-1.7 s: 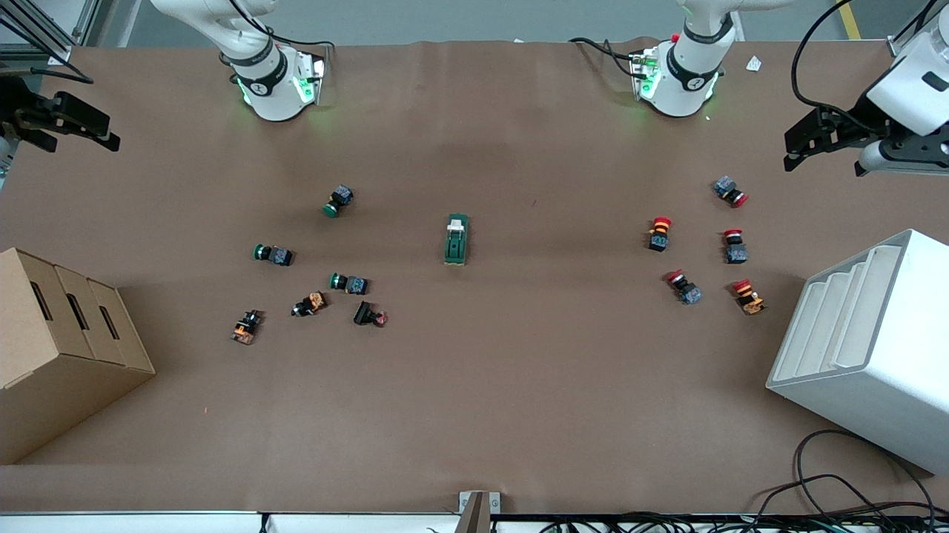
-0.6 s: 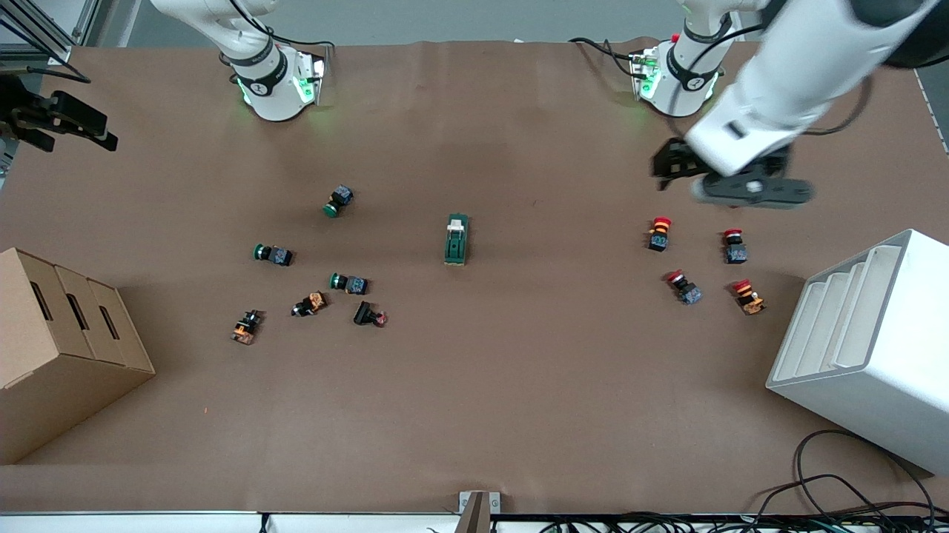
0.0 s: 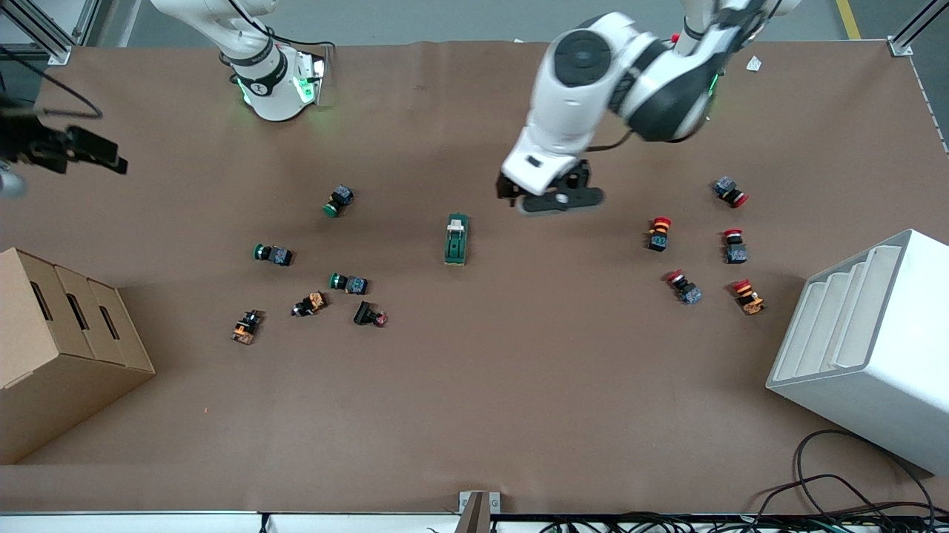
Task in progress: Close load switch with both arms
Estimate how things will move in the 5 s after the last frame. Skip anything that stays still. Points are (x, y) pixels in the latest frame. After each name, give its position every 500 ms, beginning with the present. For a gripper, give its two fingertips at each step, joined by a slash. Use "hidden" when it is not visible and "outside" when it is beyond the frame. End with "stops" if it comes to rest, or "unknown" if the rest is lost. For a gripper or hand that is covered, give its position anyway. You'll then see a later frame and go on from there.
robot's left gripper: (512, 204)/(559, 199) (459, 199)/(499, 195) (441, 204)/(478, 200) (444, 207)/(480, 206) (445, 215)/(481, 215) stops
robot's right gripper: (72, 171)/(128, 171) (99, 216)/(150, 218) (188, 212)/(231, 230) (311, 224)/(345, 247) (384, 224)/(416, 246) (426, 230)/(454, 252) (435, 226)/(462, 248) (444, 218)/(471, 239) (454, 222)/(480, 242) (452, 226)/(478, 248) (456, 243)/(482, 266)

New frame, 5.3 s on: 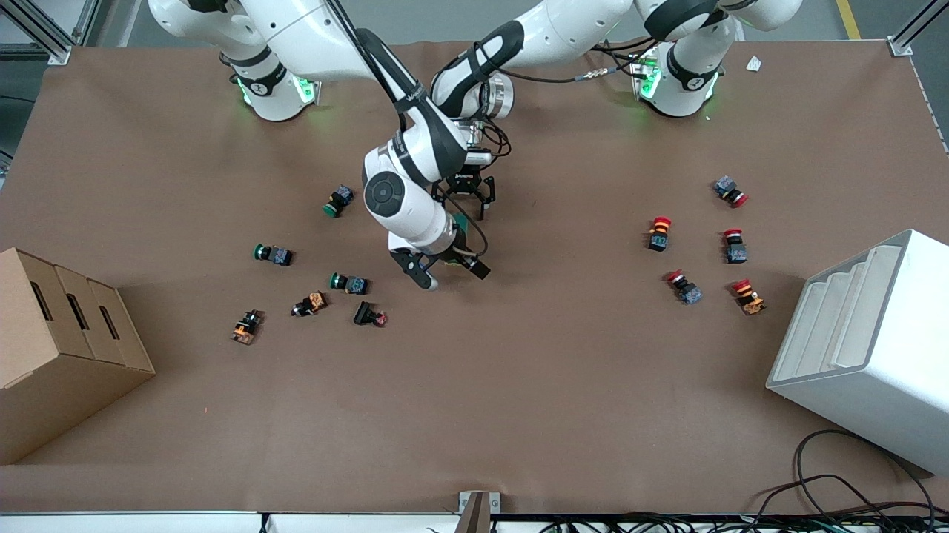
robot's left gripper: (445, 219)/(481, 220) (445, 219)/(481, 220) (445, 219)/(481, 220) (446, 220)/(481, 220) (441, 221)/(478, 216) (433, 242)/(472, 228) (484, 288)/(527, 267) (592, 308)/(643, 283) (679, 277)/(738, 258) (782, 214)/(845, 204) (796, 179)/(862, 177)
robot's right gripper: (460, 249)/(485, 272) (455, 255)/(481, 278) (450, 262)/(476, 283) (349, 287)/(385, 301) (184, 280)/(232, 281) (65, 253)/(121, 253) (59, 246)/(120, 244) (61, 233)/(120, 231) (60, 214)/(119, 214) (62, 195)/(120, 194) (54, 180)/(113, 180)

